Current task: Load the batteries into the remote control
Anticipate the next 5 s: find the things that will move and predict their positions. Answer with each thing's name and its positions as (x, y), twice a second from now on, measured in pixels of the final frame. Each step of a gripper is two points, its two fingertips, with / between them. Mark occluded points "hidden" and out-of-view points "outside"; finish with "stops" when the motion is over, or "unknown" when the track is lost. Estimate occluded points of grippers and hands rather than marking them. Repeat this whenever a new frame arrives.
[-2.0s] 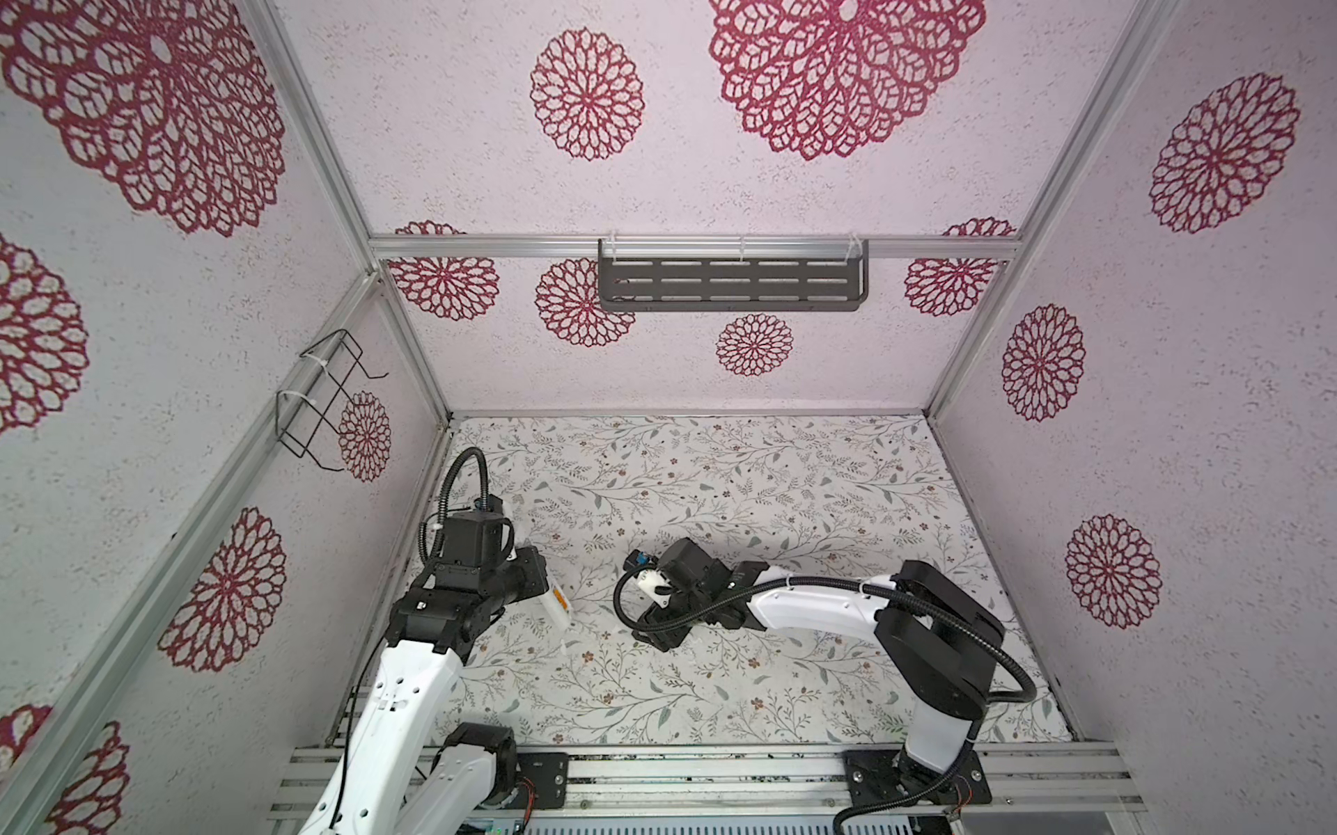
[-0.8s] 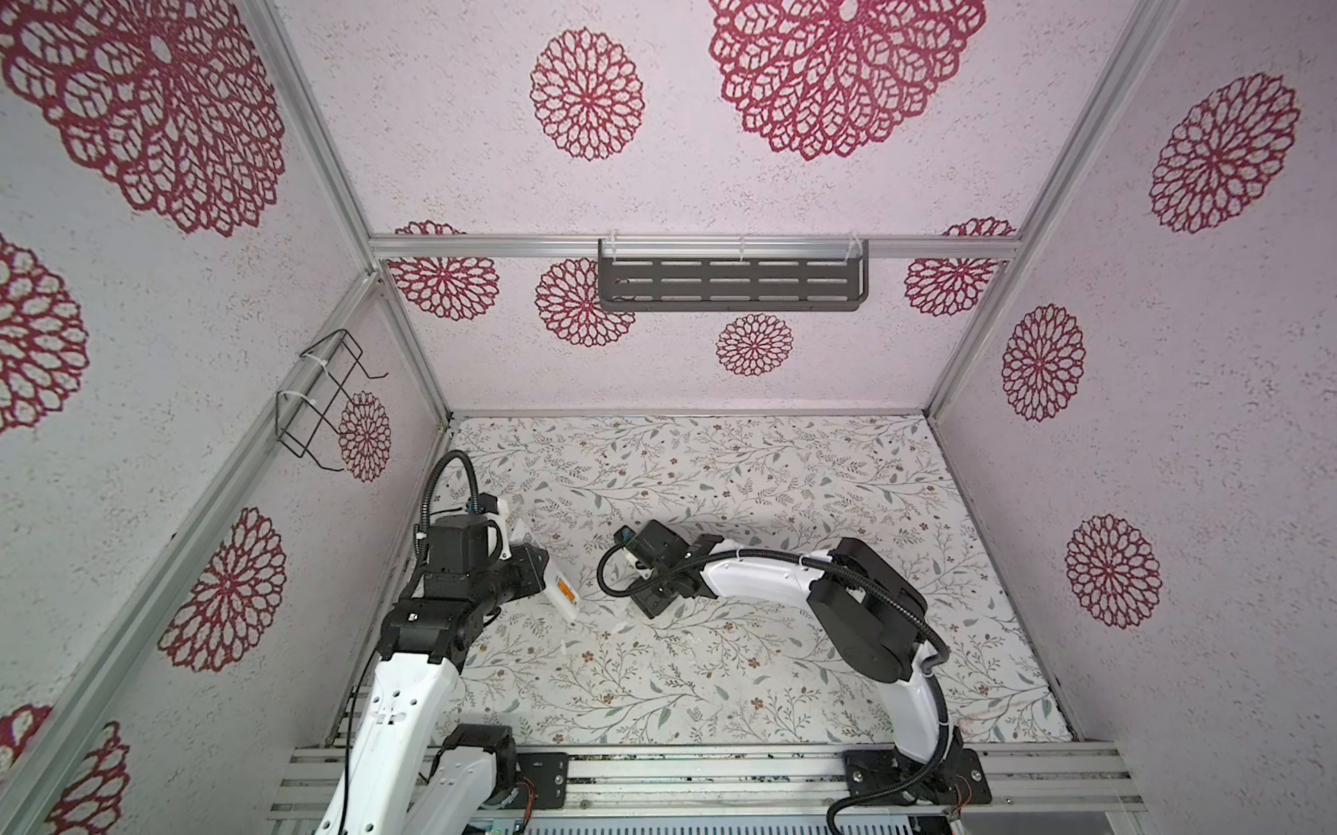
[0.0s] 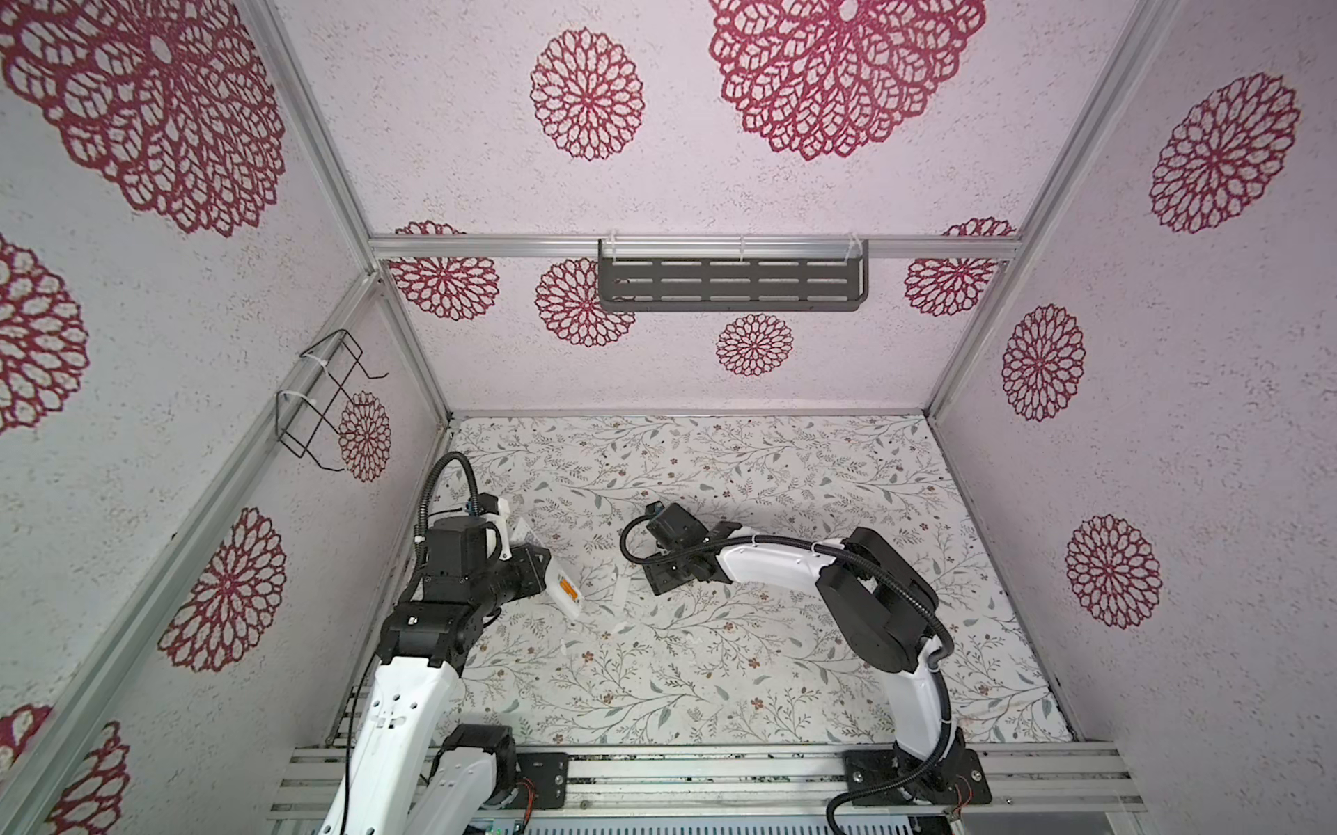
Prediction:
white remote control: (552, 574) (552, 573) (549, 570) (546, 568) (547, 570) (548, 570) (565, 575) (598, 585) (624, 589) stops
robot's left gripper: (539, 557)/(549, 554) (540, 557)/(550, 554) (537, 555)/(547, 552) (533, 553)/(543, 550) (535, 552)/(545, 549) (536, 553)/(545, 550) (544, 552)/(553, 549) (593, 576)/(601, 573) (625, 576)/(631, 575) stops
robot's right gripper: (649, 576)/(678, 563) (607, 597)/(638, 586) (594, 586)/(619, 576) (619, 595)/(636, 586) (677, 609)/(689, 603) (683, 607)/(698, 598) (683, 604)/(694, 597) (713, 620)/(723, 612) (679, 611)/(687, 600) (653, 602)/(662, 590) (654, 595)/(663, 584)

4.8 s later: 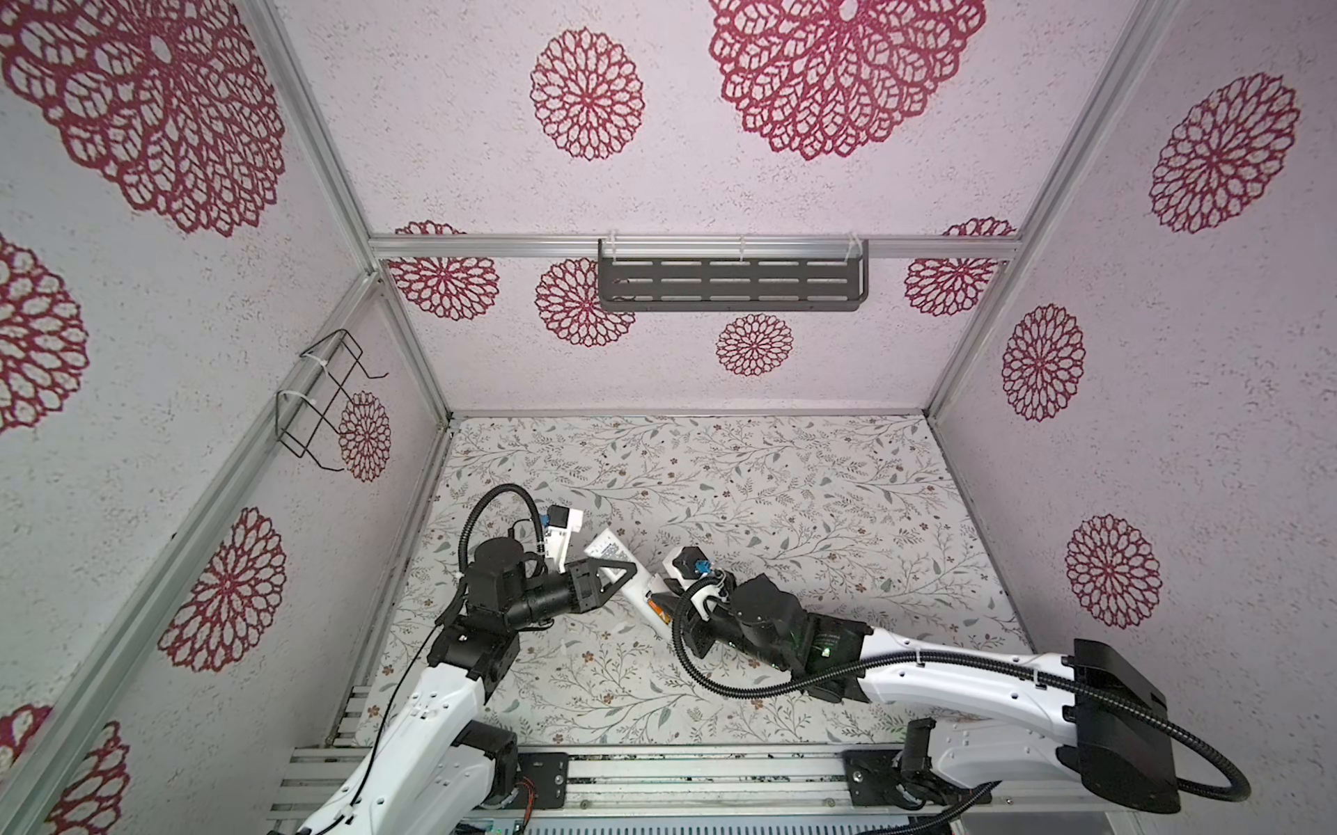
robot's right gripper: (654, 597)/(663, 586) (646, 604)/(656, 592) (652, 604)/(662, 593) (654, 607)/(664, 596) (653, 611)/(662, 599) (653, 614)/(664, 597) (658, 622)/(674, 598) (672, 579)/(687, 562) (662, 583)/(680, 561) (659, 599)/(672, 577) (657, 596)/(663, 586)

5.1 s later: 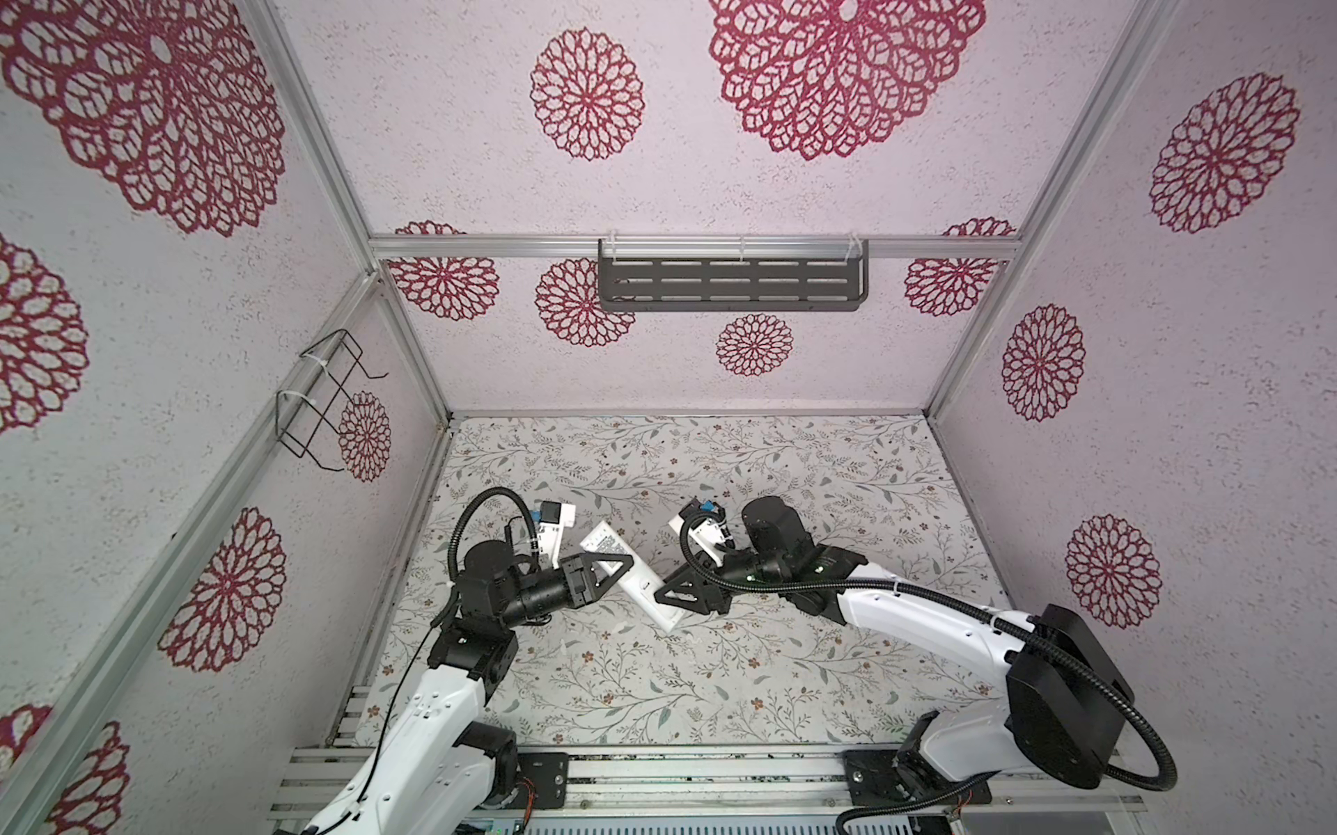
white remote control: (633, 576) (624, 569) (626, 572) (628, 573) (627, 559) (625, 556) (625, 555) (625, 554) (651, 535) (671, 527) (672, 530)
white battery cover: (660, 603) (651, 596) (653, 599) (655, 601) (652, 589) (648, 583) hidden hidden (671, 557) hidden hidden
robot's left gripper: (629, 563)/(633, 562) (621, 555)/(625, 554) (619, 554)/(623, 553) (623, 560)/(628, 559) (620, 545)/(625, 543) (620, 545)/(625, 543) (619, 544)/(624, 542) (620, 543)/(626, 541) (617, 521)/(641, 520) (657, 509)/(662, 529) (683, 514)/(682, 526)
robot's right gripper: (656, 596)/(662, 586) (644, 585)/(650, 577) (631, 569)/(640, 558) (662, 575)/(684, 550) (661, 602)/(697, 562) (638, 594)/(675, 555) (630, 592)/(649, 568) (631, 591)/(648, 570) (654, 575)/(669, 559) (672, 564)/(678, 551) (672, 566)/(675, 554)

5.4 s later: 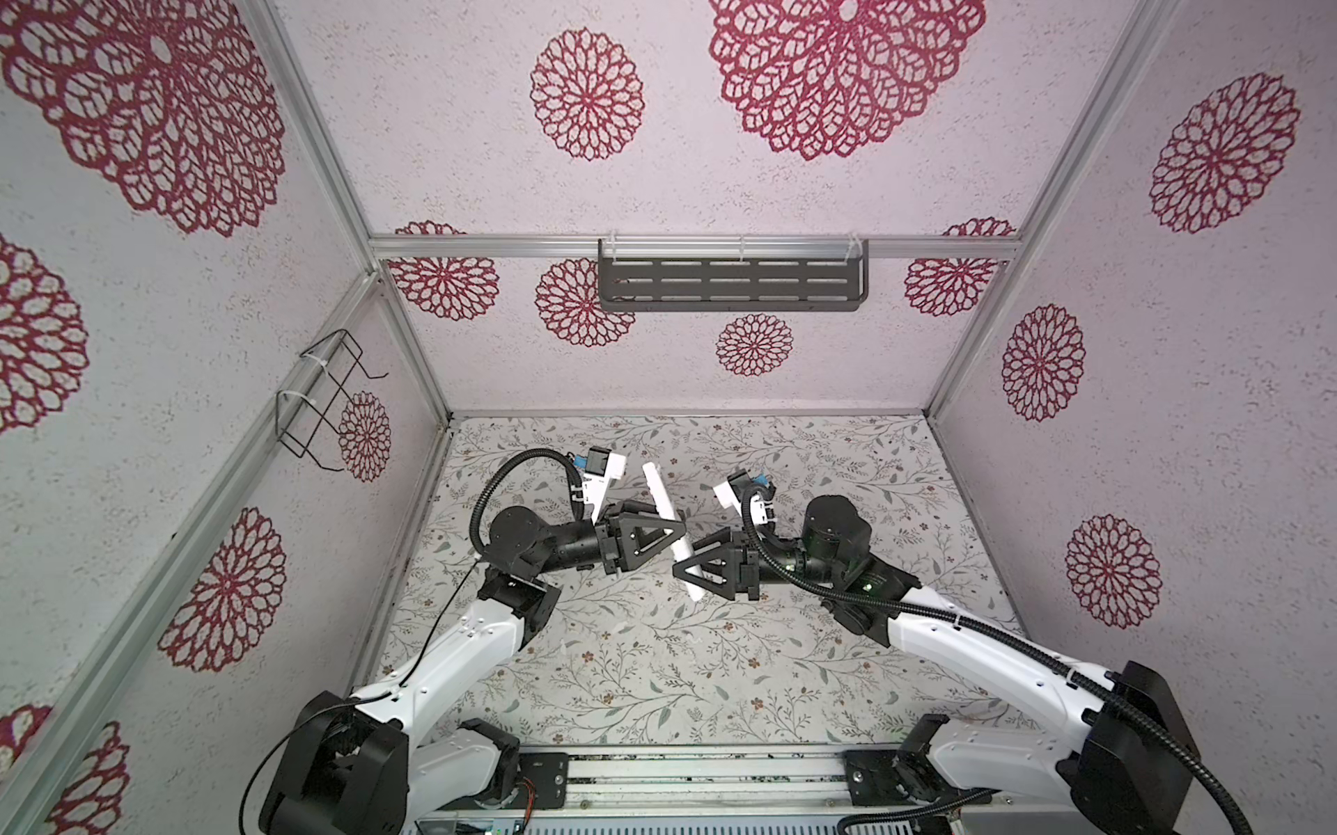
robot's left gripper: (683, 517)/(684, 527) (676, 514)/(686, 521) (655, 528)/(677, 523) (658, 545)/(683, 540) (664, 543)/(688, 537) (670, 541)/(694, 534) (663, 523)/(709, 516) (556, 447)/(611, 442) (444, 509)/(500, 491) (450, 529)/(502, 511) (439, 529)/(490, 507)
robot's right gripper: (674, 568)/(677, 556) (679, 578)/(693, 557) (727, 582)/(770, 564) (735, 606)/(778, 586) (739, 618)/(780, 594) (741, 620)/(781, 594) (752, 591)/(798, 564) (791, 541)/(842, 525) (846, 531)/(898, 530) stops

